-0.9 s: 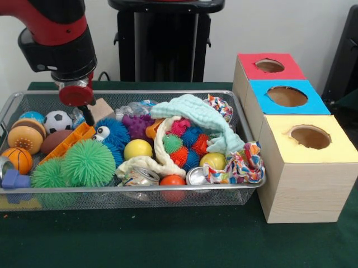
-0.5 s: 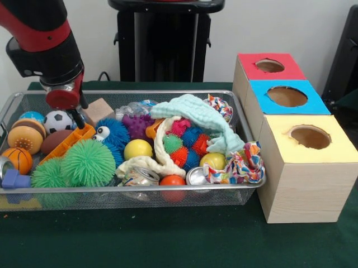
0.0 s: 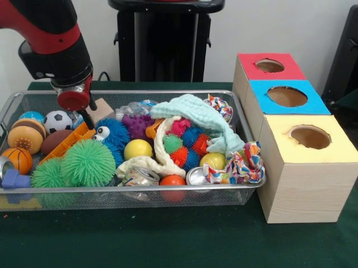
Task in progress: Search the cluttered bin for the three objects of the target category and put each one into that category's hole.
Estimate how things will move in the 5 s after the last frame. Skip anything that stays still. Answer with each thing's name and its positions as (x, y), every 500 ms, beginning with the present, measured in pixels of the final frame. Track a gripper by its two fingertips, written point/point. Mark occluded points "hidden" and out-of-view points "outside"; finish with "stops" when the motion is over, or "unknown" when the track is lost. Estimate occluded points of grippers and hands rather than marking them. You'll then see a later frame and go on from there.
smooth yellow ball: (138, 152) (138, 152) (138, 152) (140, 154) (142, 155) (151, 155) (156, 156) (155, 156) (155, 156) (153, 157) (153, 145)
crushed drink can: (140, 183) (140, 183) (140, 183) (140, 183) (140, 183) (138, 184) (132, 186) stops
gripper: (94, 113)/(93, 127) (103, 116)/(103, 129) (109, 121)/(109, 134) (121, 139)/(121, 151) (129, 147)/(130, 158) (146, 148)/(150, 158) (157, 146)/(161, 156) (155, 148)/(158, 157) (154, 150)/(156, 159) (151, 155)/(151, 159) (152, 151)/(152, 155)

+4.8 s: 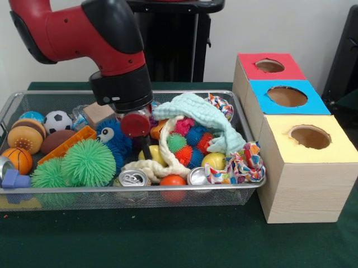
smooth yellow ball: (152, 157) (154, 133) (149, 105) (152, 105) (175, 116) (188, 131) (178, 139) (137, 142) (128, 140) (129, 132) (126, 127)
smooth red-orange ball: (173, 188) (168, 188) (165, 189) stops
gripper: (151, 155)/(151, 159) (154, 132)/(154, 137) (147, 96)/(147, 101) (149, 98)/(149, 103) (172, 107)/(173, 112) (186, 120)/(184, 126) (178, 127)/(172, 135) (132, 131)/(124, 138) (120, 132)/(111, 138) (126, 120)/(120, 127) (108, 119)/(102, 126)

